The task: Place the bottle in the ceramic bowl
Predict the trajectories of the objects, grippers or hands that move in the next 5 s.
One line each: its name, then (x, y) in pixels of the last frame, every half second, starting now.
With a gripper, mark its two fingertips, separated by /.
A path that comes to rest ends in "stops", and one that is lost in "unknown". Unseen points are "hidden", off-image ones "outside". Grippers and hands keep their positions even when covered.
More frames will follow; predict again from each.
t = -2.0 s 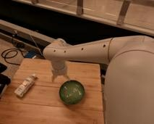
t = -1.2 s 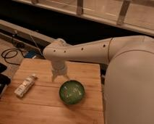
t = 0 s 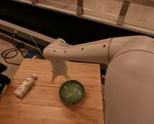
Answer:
robot's right gripper: (54, 81)/(69, 80) (54, 79)/(69, 78) (39, 73)/(54, 72) (33, 71)/(49, 70) (35, 71)/(50, 72) (33, 72)/(49, 71) (34, 71)/(49, 71) (29, 73)/(44, 72) (21, 76)/(36, 75) (21, 78)/(36, 76) (19, 81)/(33, 80)

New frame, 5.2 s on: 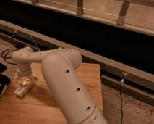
clear plastic bottle with white label: (26, 86) (19, 86) (20, 85) (21, 83) (23, 77) (33, 71) (48, 69) (57, 73) (62, 73) (68, 72) (77, 78)
robot's right gripper: (17, 83)/(32, 82) (15, 88)/(29, 86) (16, 89)/(28, 86) (20, 87)/(23, 86) (23, 80)/(24, 80) (31, 73)/(32, 73) (48, 71)/(48, 71) (58, 75)/(59, 76) (58, 75)/(59, 76) (67, 73)/(68, 73) (77, 78)/(78, 79)

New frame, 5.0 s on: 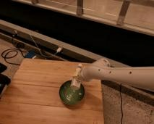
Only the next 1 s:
clear plastic bottle with white label: (77, 78) (69, 86) (65, 88)
robot's right gripper: (77, 78)/(78, 79) (69, 86)/(70, 87) (62, 88)/(69, 91)

